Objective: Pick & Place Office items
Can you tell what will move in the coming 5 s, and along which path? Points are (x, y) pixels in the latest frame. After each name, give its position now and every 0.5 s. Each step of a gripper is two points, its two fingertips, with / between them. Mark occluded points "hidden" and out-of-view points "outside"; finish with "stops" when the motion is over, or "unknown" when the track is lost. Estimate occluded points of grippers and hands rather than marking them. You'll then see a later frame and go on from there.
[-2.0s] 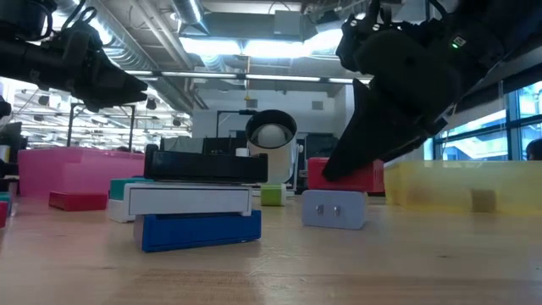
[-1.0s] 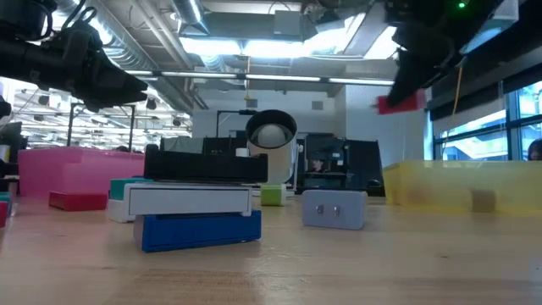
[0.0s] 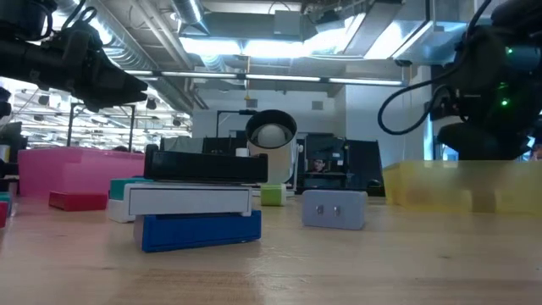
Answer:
red charger block: (486, 187) (495, 199) stops
robot's left gripper: (146, 98)/(147, 90) (147, 97)/(147, 89) (147, 95)/(148, 86) (153, 81)/(149, 67) (173, 96)/(168, 81) (178, 115)/(161, 99) (169, 168)/(145, 169) (164, 171)/(134, 179) (160, 187)/(130, 200) (153, 193)/(130, 202) (192, 148)/(183, 157)
robot's right gripper: (460, 183)/(478, 178) (449, 181)/(471, 178) (434, 169)/(460, 166) (396, 125)/(418, 125) stops

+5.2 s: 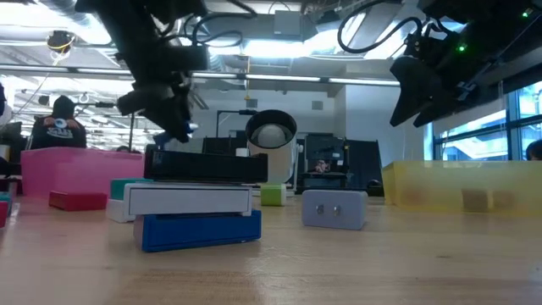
red stapler: (78, 201) (78, 201) (78, 201) (78, 201) (78, 201) (78, 201) (78, 201) (79, 201) (81, 201) (82, 201) (100, 200)
robot's left gripper: (191, 132)/(187, 141) (132, 142)/(133, 151) (115, 180)/(116, 187) (120, 174)/(125, 183) (146, 146)/(145, 152) (139, 143)/(115, 140) (105, 166)/(57, 168) (108, 186)/(60, 196) (117, 186)/(73, 196) (118, 204)/(74, 217) (133, 183)/(118, 189)
robot's right gripper: (392, 124)/(415, 125) (397, 131)/(419, 133) (407, 140)/(428, 145) stops

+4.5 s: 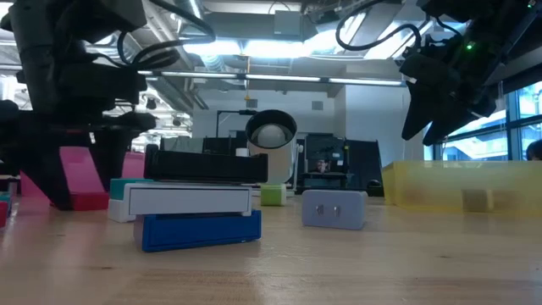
red stapler: (82, 201) (100, 200) (107, 199) (107, 199) (105, 200) (102, 189) (99, 161) (96, 134) hidden hidden hidden
robot's left gripper: (118, 204)/(74, 217) (133, 183)/(118, 189) (176, 122)/(172, 122) (142, 157)/(127, 161) (130, 205)/(108, 220) (126, 206)/(113, 215) (147, 149)/(141, 153) (118, 105)/(120, 112) (75, 147)/(79, 156) (86, 159)/(93, 167) (101, 163)/(110, 170)

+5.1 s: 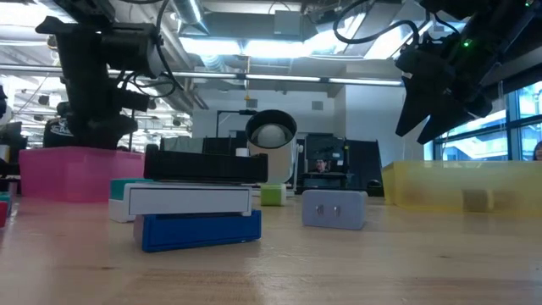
teal stapler: (3, 205) (3, 205) (3, 205) (3, 205) (5, 206) (13, 205) (17, 205) (20, 204) (24, 203) stops
robot's left gripper: (101, 162)/(110, 170) (157, 128)/(159, 125) (144, 67)/(113, 41) (45, 64)/outside (1, 176)/outside (31, 201)/outside (32, 191)/outside (58, 183)/outside (61, 182)/(5, 195) (68, 183)/(5, 198) (60, 207)/outside

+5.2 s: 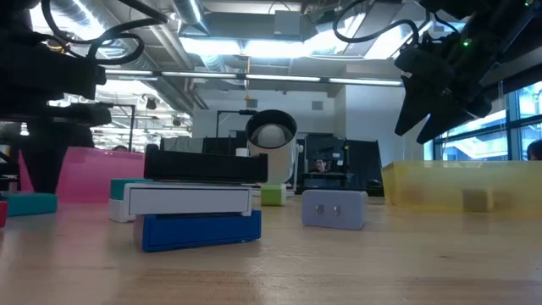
teal stapler: (26, 203) (71, 170) (108, 150) (140, 140) hidden hidden hidden hidden hidden hidden hidden
robot's left gripper: (48, 210)/outside (74, 187)/(37, 198) (184, 106)/(181, 117) (178, 116)/(183, 126) (131, 155)/(134, 166) (125, 160)/(129, 172) (124, 153)/(126, 166) (153, 124)/(157, 133) (187, 112)/(191, 118) (186, 99)/(186, 101) (153, 99)/(142, 95)

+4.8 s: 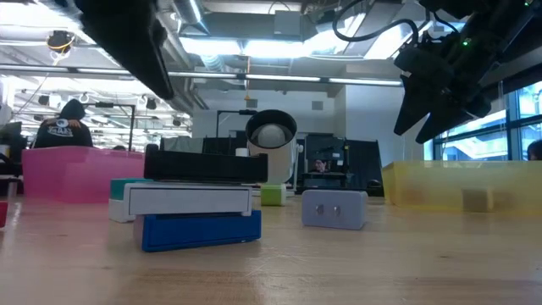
red stapler: (2, 214) (2, 214) (2, 214) (2, 214) (2, 214) (2, 214) hidden hidden hidden hidden (25, 152)
robot's left gripper: (172, 99)/(167, 97) (101, 98)/(76, 86) (12, 98)/outside (26, 112)/outside (110, 132)/(123, 112) outside/(26, 129) outside outside outside outside (68, 174)/(76, 172)

